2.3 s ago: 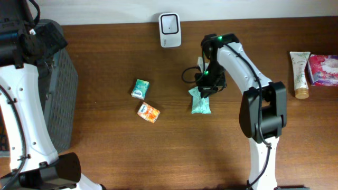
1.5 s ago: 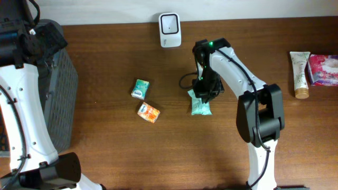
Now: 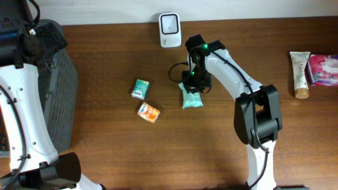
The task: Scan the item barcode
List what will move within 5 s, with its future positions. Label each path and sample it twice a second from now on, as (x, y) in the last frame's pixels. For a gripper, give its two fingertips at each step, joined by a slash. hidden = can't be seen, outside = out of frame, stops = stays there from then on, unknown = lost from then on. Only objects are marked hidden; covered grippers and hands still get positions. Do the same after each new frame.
mint green wipes packet: (191, 94) (191, 94) (191, 93) (191, 93) (190, 93) (186, 81) (182, 69) (163, 72) (165, 71) (180, 79) (194, 87)
robot's right gripper: (188, 92)/(191, 92) (188, 98)/(193, 98) (193, 70)/(215, 74) (210, 68)/(233, 73) (200, 84)/(216, 91) (189, 99)/(190, 99) (184, 73)/(184, 73) (168, 75)/(168, 75) (170, 74)/(170, 74) (208, 76)/(208, 76) (195, 94)/(207, 88)

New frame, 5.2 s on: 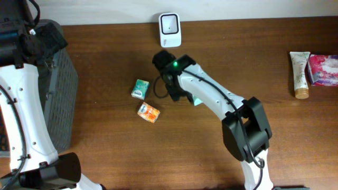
mint green wipes packet: (200, 90) (200, 90) (200, 90) (197, 81) (174, 36) (167, 18) (220, 29) (296, 55) (323, 94) stops
robot's right gripper: (179, 94)/(193, 87) (200, 81)/(218, 79) (199, 82)/(216, 80) (199, 89)/(202, 89) (176, 21)/(176, 21) (167, 27)/(167, 27) (171, 18)/(172, 18) (303, 51)/(304, 51) (296, 56)/(312, 67) (179, 72)/(199, 69) (135, 110)/(154, 97)

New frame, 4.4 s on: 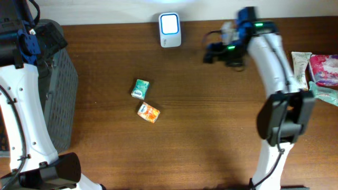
orange tissue pack: (148, 112) (148, 112) (148, 112) (148, 112) (148, 112) (148, 112) (147, 113) (156, 101) (171, 81) (181, 69) hidden
robot's right gripper: (201, 62)/(220, 64) (140, 107)/(159, 94) (134, 111)/(152, 98) (140, 112)/(151, 104) (137, 125)/(143, 118) (144, 106)/(151, 99) (151, 113)/(152, 112) (165, 79)/(165, 79) (186, 59)/(186, 59) (188, 65)/(188, 65) (177, 9)/(177, 9)

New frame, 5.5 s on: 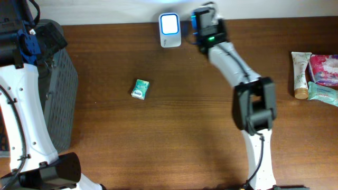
green tissue pack: (140, 89) (140, 89) (140, 89) (140, 89) (140, 92) (139, 94) (153, 102) (153, 102) (153, 102) (152, 101) (161, 88)
robot's right gripper: (220, 24)/(220, 24) (309, 59)/(309, 59) (302, 66)/(322, 67) (181, 47)/(200, 43) (137, 80)/(149, 79) (150, 97)/(156, 95) (148, 98)/(169, 89) (150, 83)/(171, 90) (154, 86)/(170, 98) (152, 102)/(165, 112) (156, 103)/(156, 103)

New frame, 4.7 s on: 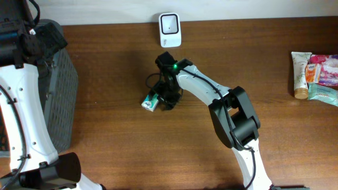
green tissue pack: (151, 101) (168, 79) (185, 58) hidden hidden (178, 14) hidden hidden (311, 66) stops
robot's right gripper: (150, 101)/(161, 109) (159, 99)/(159, 99) (189, 57)/(189, 57) (187, 60)/(187, 60) (191, 3)/(191, 3) (179, 12)/(179, 12) (248, 9)/(248, 9) (315, 54)/(327, 57) (298, 56)/(328, 65) (242, 100)/(276, 99) (236, 104)/(269, 102)

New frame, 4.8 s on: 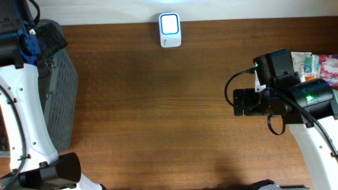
robot's left gripper: (23, 58)/(52, 38) (23, 58)/(52, 38) (23, 58)/(52, 38) (23, 58)/(52, 38) (23, 58)/(52, 38) (23, 58)/(52, 38) (23, 58)/(52, 38) (23, 58)/(52, 38) (27, 46)/(61, 26) (88, 75)/(121, 75) (81, 104)/(113, 102)
robot's right gripper: (238, 103)/(270, 101) (239, 105)/(272, 104) (254, 121)/(289, 121) (242, 117)/(272, 114) (236, 118)/(266, 112) (241, 114)/(270, 112) stops

